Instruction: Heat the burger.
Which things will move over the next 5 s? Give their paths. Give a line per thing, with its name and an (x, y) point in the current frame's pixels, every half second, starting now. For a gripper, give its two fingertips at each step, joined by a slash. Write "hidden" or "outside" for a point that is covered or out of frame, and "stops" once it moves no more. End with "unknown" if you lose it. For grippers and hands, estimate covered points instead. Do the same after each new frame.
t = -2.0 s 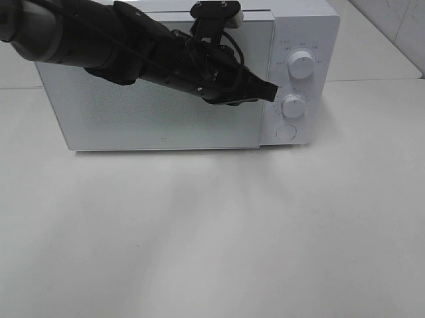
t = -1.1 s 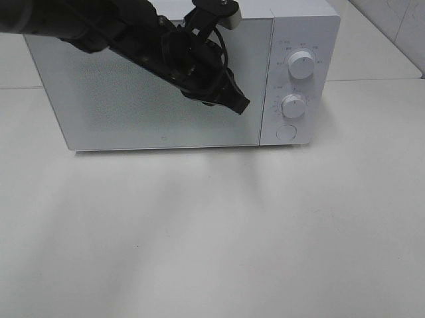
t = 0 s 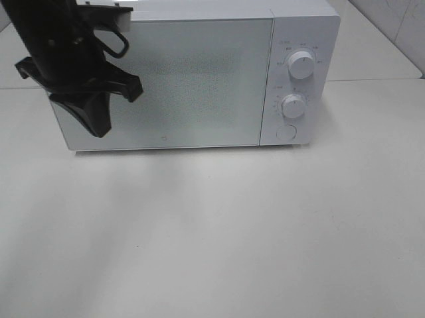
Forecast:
right gripper: outside outside outside outside outside outside outside outside (404, 74)/(424, 68) (371, 69)/(400, 57) (335, 84)/(359, 78)

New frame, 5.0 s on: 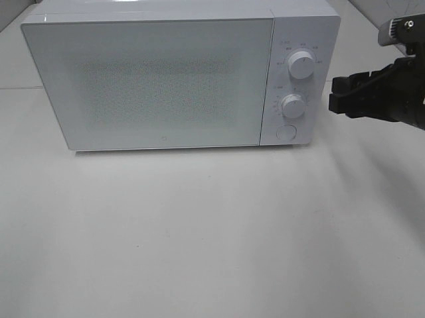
right gripper: (335, 84)/(359, 78) (291, 111)/(315, 109) (280, 111)/(305, 109) (281, 109)/(307, 107) (281, 108)/(308, 105) (281, 107)/(307, 105) (283, 103)/(304, 110) (289, 97)/(296, 117) (289, 96)/(293, 121) (282, 96)/(291, 128) (287, 116)/(300, 144)

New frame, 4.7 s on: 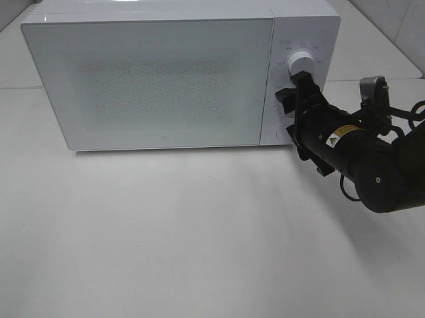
right gripper: (279, 95)/(291, 131) (292, 129)/(306, 153) (305, 163)/(322, 175) (317, 197)/(337, 197) (303, 189)/(336, 181) (371, 154)/(407, 155) outside outside outside outside outside

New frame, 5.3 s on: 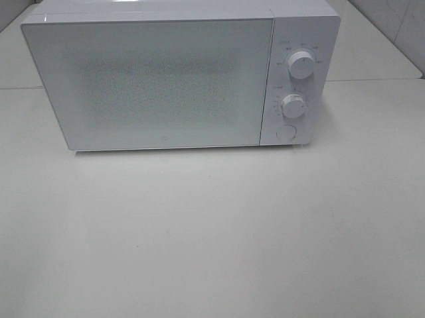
right gripper: outside outside outside outside outside outside outside (337, 123)/(342, 122) (288, 130)/(292, 129) (278, 128)/(281, 133) (286, 129)/(288, 133)

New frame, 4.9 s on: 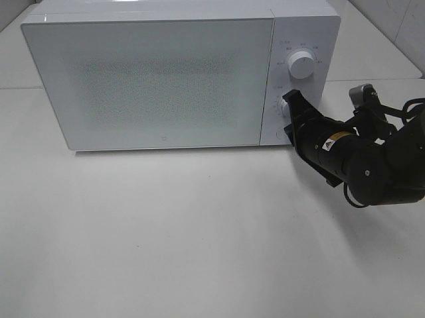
white microwave door: (157, 85) (157, 85) (157, 85) (157, 87) (132, 121) (103, 147) (96, 152) stops
right gripper: (287, 128)/(289, 133) (284, 131)/(286, 135) (283, 132)/(285, 136) (282, 131)/(284, 135) (281, 131)/(283, 135) (280, 132)/(282, 136) (285, 145)/(288, 148) (295, 165)/(300, 166) (300, 194)/(315, 192) (276, 178)/(303, 165) (239, 152)/(273, 141)

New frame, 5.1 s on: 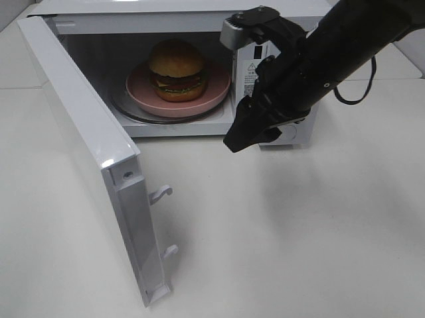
right gripper: (231, 147)/(267, 137) (185, 137)/(203, 106) (166, 134)/(167, 93) (153, 121)/(156, 76) (151, 123)/(154, 79) (152, 123)/(155, 80) (153, 122)/(156, 81) (156, 119)/(159, 82) (163, 126)/(166, 90) (171, 128)/(174, 97) (173, 125)/(176, 98)

